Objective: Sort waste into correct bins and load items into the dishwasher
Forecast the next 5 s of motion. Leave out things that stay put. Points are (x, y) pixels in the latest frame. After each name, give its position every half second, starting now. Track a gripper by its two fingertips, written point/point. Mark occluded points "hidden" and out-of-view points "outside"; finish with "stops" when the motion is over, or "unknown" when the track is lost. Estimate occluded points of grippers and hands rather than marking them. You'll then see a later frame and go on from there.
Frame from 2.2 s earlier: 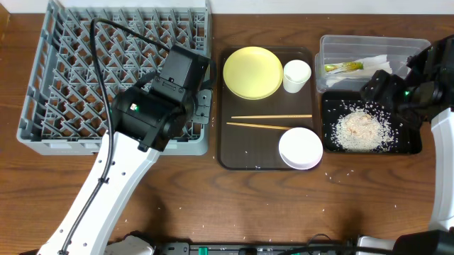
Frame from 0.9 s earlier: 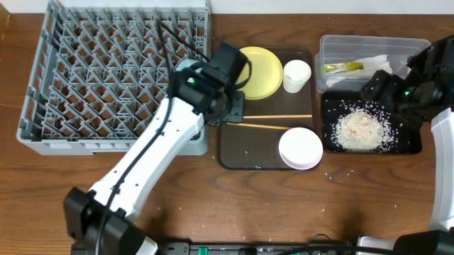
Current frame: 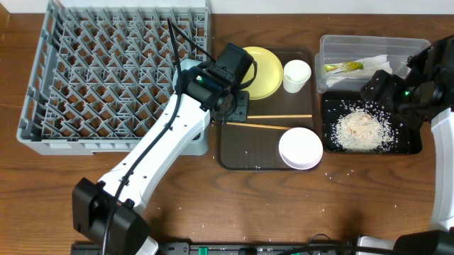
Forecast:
pale pink bowl: (301, 148) (301, 148) (301, 148) (301, 148) (301, 148) (301, 148) (301, 148) (301, 148) (291, 143) (268, 129) (244, 115)
robot's left gripper: (224, 110)/(237, 111) (224, 110)/(237, 111) (228, 103)/(241, 104) (235, 80)/(248, 81) (237, 87)/(250, 88) (245, 113)/(256, 115) (261, 134)/(280, 137) (271, 136)/(290, 140) (274, 142)/(289, 146) (279, 146)/(280, 146) (229, 115)/(230, 115)

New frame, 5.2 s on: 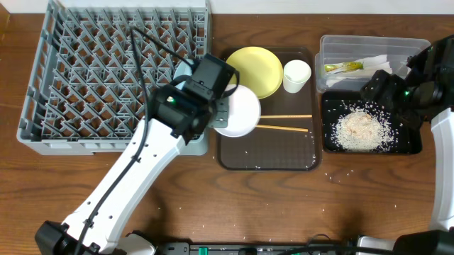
pale pink bowl: (236, 110) (219, 109) (214, 111) (204, 108) (166, 108) (136, 116) (137, 116) hidden hidden hidden hidden
robot's left gripper: (207, 110)/(209, 110) (188, 109)/(189, 109) (187, 110)/(188, 110) (182, 105)/(183, 105) (156, 90)/(157, 90) (162, 102)/(163, 102) (147, 115)/(157, 112) (150, 128)/(169, 123) (145, 129)/(165, 124) stops

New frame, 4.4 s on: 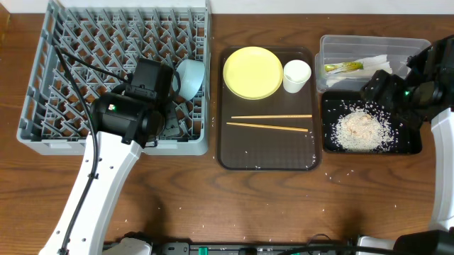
pale pink bowl: hidden hidden hidden hidden hidden hidden (138, 116) (138, 116) (138, 116) (138, 116) (142, 108)
robot's left gripper: (146, 129)/(166, 125) (146, 129)/(166, 125) (146, 129)/(166, 125) (147, 129)/(166, 125) (149, 128)/(169, 124) (150, 128)/(170, 124) (121, 115)/(140, 108) (102, 114)/(125, 108) (110, 120)/(131, 114) (118, 119)/(131, 114) (125, 118)/(126, 117)

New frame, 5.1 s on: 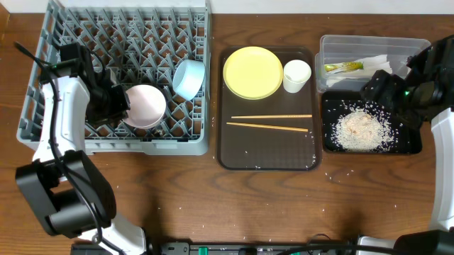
pale pink bowl: (143, 106) (149, 94) (153, 97) (157, 100) (164, 106) (174, 114) (179, 119) stops
robot's left gripper: (125, 118)/(126, 117) (123, 103)/(125, 103) (126, 107)/(127, 107) (144, 96)/(145, 96) (149, 105)/(150, 105) (162, 112)/(165, 112) (157, 122)/(173, 122) (172, 122)/(194, 119) (200, 114)/(229, 119) (210, 117)/(233, 137) (210, 122)/(230, 144)

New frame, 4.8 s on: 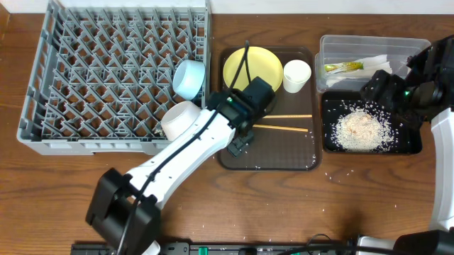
robot's left gripper: (212, 120)/(232, 142) (202, 118)/(222, 139) (202, 111)/(223, 132) (208, 110)/(231, 129) (193, 111)/(217, 133) (175, 109)/(200, 130) (172, 112)/(195, 133) (175, 114)/(193, 130) (176, 114)/(192, 126) (175, 112)/(192, 124) (165, 109)/(185, 115)

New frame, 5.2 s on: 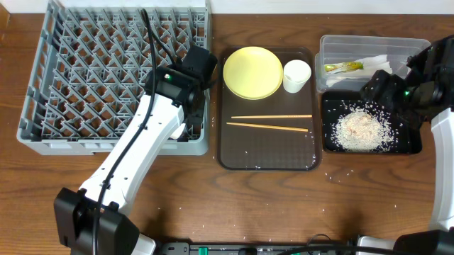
pale pink bowl: (176, 119) (177, 116) (179, 118) (183, 120) stops
robot's left gripper: (164, 110)/(185, 113) (167, 105)/(187, 105) (167, 109)/(187, 109) (169, 111)/(195, 112) (178, 107)/(204, 111) (208, 88)/(237, 94) (232, 68)/(260, 72) (246, 64)/(272, 65) (269, 56)/(295, 57) (272, 64)/(297, 64) (277, 65)/(301, 66)

